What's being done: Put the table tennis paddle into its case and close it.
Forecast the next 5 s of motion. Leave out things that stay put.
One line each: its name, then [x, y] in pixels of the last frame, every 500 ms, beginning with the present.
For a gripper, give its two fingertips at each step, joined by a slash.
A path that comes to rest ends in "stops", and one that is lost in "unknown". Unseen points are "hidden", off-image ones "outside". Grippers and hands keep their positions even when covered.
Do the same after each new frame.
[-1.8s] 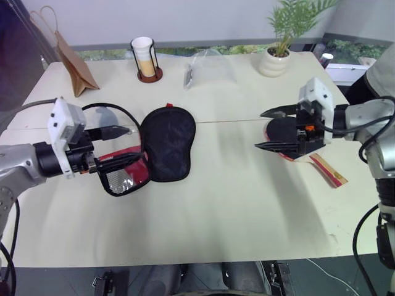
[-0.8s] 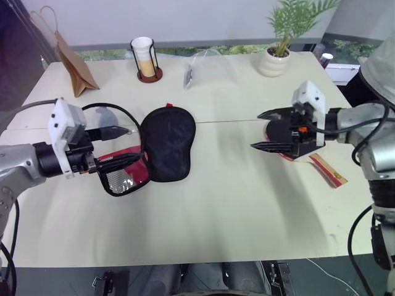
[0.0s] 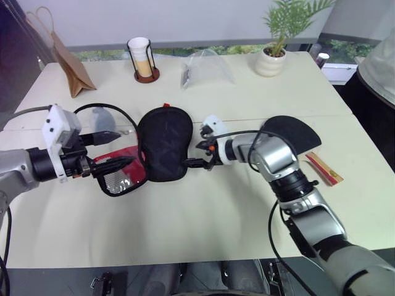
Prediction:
table tennis paddle: [300, 147] [292, 145] [292, 145] [292, 145] [292, 145] [292, 145] [292, 145] [287, 137] [278, 123] [242, 123] [221, 133]
black and red paddle case: [136, 147] [131, 149] [136, 154] [159, 155] [183, 157] [187, 159] stops
blue plush fish zipper charm: [102, 121] [97, 122] [99, 126] [118, 133] [137, 140] stops
left gripper: [122, 135]/[135, 158] [122, 134]/[135, 158] [122, 133]/[135, 158] [126, 135]/[140, 159] [131, 136]/[144, 161] [133, 135]/[147, 159] [137, 135]/[149, 159] [138, 135]/[150, 159] [137, 135]/[149, 158] [140, 133]/[153, 156] [142, 134]/[154, 157]
right gripper: [195, 147]/[181, 163] [179, 151]/[170, 164] [186, 158]/[183, 161] [211, 155]/[208, 157] [235, 151]/[233, 154] [261, 150]/[255, 160] [297, 154]/[282, 166] [304, 150]/[291, 160] [291, 141]/[288, 144] [255, 141]/[252, 144] [235, 149]/[232, 152]

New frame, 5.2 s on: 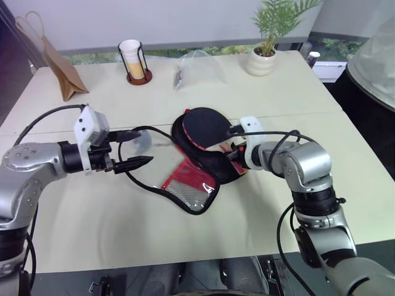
table tennis paddle: [213, 138] [208, 138] [206, 140] [207, 140] [211, 140] [210, 140] [206, 139] [204, 139] [207, 144] [213, 157] [215, 169]
black and red paddle case: [185, 160] [185, 160] [185, 160] [189, 158] [204, 148] [210, 142] [209, 142] [207, 143] [209, 149] [214, 162] [216, 175]
blue plush fish zipper charm: [138, 142] [138, 142] [138, 142] [140, 141] [144, 139] [144, 139] [141, 139] [141, 139] [144, 139] [149, 138] [155, 140]
left gripper: [142, 134]/[154, 157] [138, 138]/[151, 161] [117, 142]/[130, 166] [102, 154]/[112, 176] [156, 124]/[167, 148] [186, 112]/[197, 132] [196, 110]/[209, 130] [179, 118]/[191, 141] [173, 120]/[185, 144] [173, 117]/[186, 141] [174, 121]/[185, 145]
right gripper: [227, 152]/[224, 155] [224, 148]/[218, 153] [230, 125]/[212, 142] [245, 119]/[230, 141] [256, 111]/[240, 133] [259, 118]/[243, 136] [249, 141]/[235, 152] [235, 146]/[223, 157] [227, 158]/[222, 162] [227, 176]/[225, 180] [244, 184]/[237, 190]

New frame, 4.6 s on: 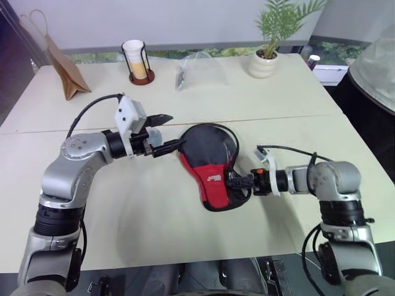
table tennis paddle: [213, 160] [216, 171] [219, 182] [220, 188] stops
black and red paddle case: [214, 166] [217, 177] [219, 188] [220, 195] stops
blue plush fish zipper charm: [149, 138] [157, 140] [164, 142] [168, 144] [169, 144] [171, 142] [184, 132] [220, 120] [248, 125] [249, 136] [250, 140]
left gripper: [173, 117]/[186, 141] [174, 122]/[185, 146] [174, 128]/[184, 152] [165, 126]/[174, 150] [159, 127]/[168, 151] [165, 132]/[172, 150] [179, 128]/[186, 137] [215, 118]/[219, 122] [235, 115]/[240, 121] [216, 105]/[227, 116] [204, 127]/[208, 144]
right gripper: [227, 181]/[225, 184] [248, 185]/[240, 191] [270, 190]/[256, 199] [261, 161]/[248, 182] [217, 152]/[209, 178] [208, 156]/[202, 182] [209, 158]/[202, 182] [207, 160]/[199, 182] [204, 161]/[196, 184] [205, 163]/[197, 186] [222, 149]/[211, 172]

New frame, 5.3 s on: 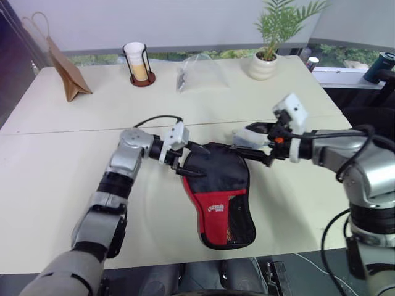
table tennis paddle: [218, 189] [218, 189] [218, 189] [219, 189] [222, 190] [223, 190] [223, 191] [225, 192] [227, 193] stops
black and red paddle case: [218, 195] [218, 195] [218, 195] [219, 195] [223, 196] [224, 196] [224, 197] [225, 198] [227, 199] stops
blue plush fish zipper charm: [250, 139] [249, 139] [249, 138] [250, 136] [267, 149] [274, 172] [279, 196] [280, 209] [279, 215] [282, 223] [286, 230]
left gripper: [210, 153]/[207, 175] [217, 168]/[218, 192] [219, 166]/[220, 190] [220, 165]/[221, 190] [223, 166]/[223, 190] stops
right gripper: [244, 128]/[229, 149] [265, 129]/[252, 150] [256, 128]/[244, 148] [253, 132]/[247, 142] [271, 149]/[266, 156] [281, 174]/[275, 180] [286, 199]/[281, 206] [288, 212]/[282, 219] [287, 218]/[281, 226] [289, 225]/[284, 233] [294, 233]/[288, 241]

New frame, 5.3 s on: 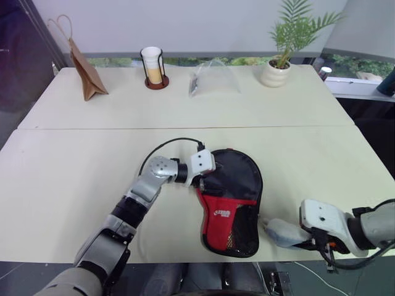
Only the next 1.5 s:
blue plush fish zipper charm: [288, 234] [296, 250] [305, 233] [302, 216]
left gripper: [224, 166]/[225, 192] [225, 166]/[225, 192] [225, 166]/[225, 191] [214, 156]/[219, 179]
right gripper: [297, 237]/[291, 245] [307, 254]/[303, 261] [312, 226]/[309, 246] [313, 165]/[310, 196]

